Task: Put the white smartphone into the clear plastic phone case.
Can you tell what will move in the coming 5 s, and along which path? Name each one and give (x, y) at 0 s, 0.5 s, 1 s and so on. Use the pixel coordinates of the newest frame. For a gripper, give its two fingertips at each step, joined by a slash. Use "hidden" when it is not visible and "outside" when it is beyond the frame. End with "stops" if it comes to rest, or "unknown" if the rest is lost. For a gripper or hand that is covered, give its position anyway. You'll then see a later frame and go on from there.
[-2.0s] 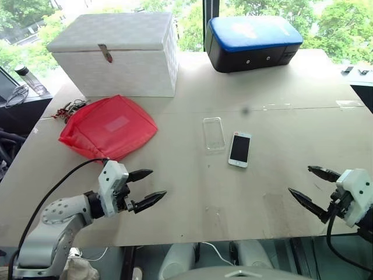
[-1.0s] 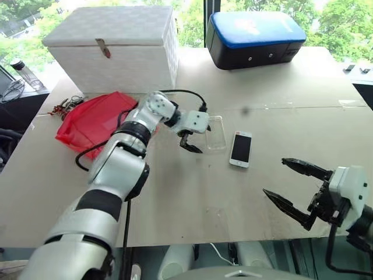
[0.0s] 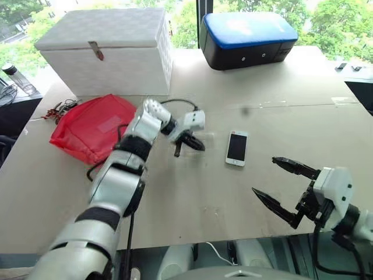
white smartphone: (237, 148) (242, 149) (239, 149) (245, 152) (257, 157) (217, 138) (205, 153) (203, 155) (202, 156) (206, 153) (206, 155)
clear plastic phone case: (196, 142) (204, 153) (201, 153) (202, 155) (205, 156) (196, 157) (198, 157) (197, 160) (197, 162) (199, 162) (199, 169)
left gripper: (203, 145)/(205, 150) (217, 156)/(219, 166) (196, 146)/(204, 167) (190, 139)/(200, 163) (187, 134)/(200, 157) (160, 163)/(171, 188) (142, 169)/(157, 194) (144, 168)/(161, 192) (146, 167)/(164, 190) (147, 163)/(164, 185) (153, 159)/(169, 182)
right gripper: (272, 159)/(252, 188) (272, 152)/(251, 169) (252, 147)/(234, 152) (253, 150)/(236, 155) (265, 152)/(249, 163) (218, 129)/(214, 149) (202, 142)/(207, 162) (202, 143)/(209, 162) (202, 143)/(211, 162) (202, 139)/(213, 164) (209, 139)/(211, 152)

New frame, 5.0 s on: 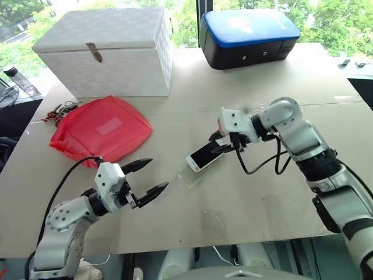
white smartphone: (206, 155) (207, 154) (209, 146) (209, 142) (204, 143) (202, 145) (202, 146) (202, 147) (204, 147) (207, 147) (208, 146)
clear plastic phone case: (199, 169) (199, 169) (198, 151) (198, 145) (193, 147) (191, 147) (191, 147) (192, 148) (195, 147) (197, 147) (200, 146)
left gripper: (153, 159)/(169, 182) (158, 160)/(173, 182) (150, 150)/(168, 170) (148, 147)/(167, 166) (151, 150)/(169, 170) (147, 153)/(165, 172) (146, 152)/(164, 171) (143, 148)/(159, 166) (154, 147)/(164, 159) (164, 145)/(168, 151) (177, 146)/(177, 148)
right gripper: (209, 139)/(211, 152) (202, 178)/(204, 183) (189, 162)/(190, 165) (185, 126)/(186, 129) (198, 127)/(200, 130) (200, 132)/(201, 135) (191, 134)/(193, 137) (188, 146)/(190, 149) (204, 146)/(205, 149) (220, 146)/(220, 148) (222, 145)/(223, 148)

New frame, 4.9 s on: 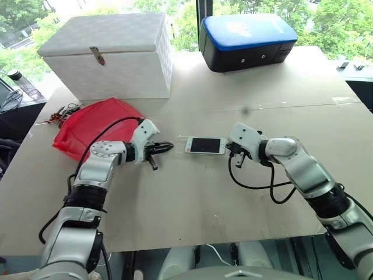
white smartphone: (206, 146) (218, 147) (220, 148) (215, 148) (215, 148) (215, 148) (215, 148) (215, 150) (216, 153) (217, 153) (218, 155)
clear plastic phone case: (197, 146) (211, 148) (214, 149) (214, 149) (214, 149) (214, 149) (214, 149) (214, 151) (216, 154) (217, 154) (218, 156)
left gripper: (173, 144)/(174, 146) (190, 152)/(191, 154) (194, 153)/(194, 156) (194, 153)/(195, 155) (188, 146)/(188, 148) (200, 142)/(200, 145) (209, 146)/(209, 149) (209, 151)/(208, 154) (210, 154)/(209, 157) stops
right gripper: (226, 145)/(226, 147) (208, 149)/(208, 151) (255, 135)/(255, 138) (234, 143)/(235, 145) (238, 140)/(238, 142) (233, 135)/(234, 137) (226, 140)/(226, 142) (223, 145)/(224, 147) (223, 149)/(224, 152) (225, 154)/(226, 156) (225, 154)/(226, 156)

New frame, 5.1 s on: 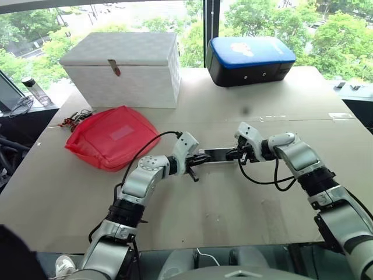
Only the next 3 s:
white smartphone: (219, 155) (220, 156) (221, 157) (224, 159) (225, 160) (224, 160) (223, 155)
clear plastic phone case: (219, 156) (220, 157) (221, 159) (224, 160) (225, 160) (224, 161) (223, 156)
left gripper: (210, 156)/(210, 158) (210, 156)/(209, 158) (210, 156)/(209, 158) (212, 156)/(211, 159) (219, 156)/(219, 159) (219, 158)/(219, 161) (217, 150)/(217, 153)
right gripper: (225, 153)/(226, 156) (227, 153)/(227, 156) (231, 155)/(232, 157) (234, 158)/(234, 160) (235, 161)/(235, 163) (240, 162)/(240, 164) (228, 152)/(228, 154)

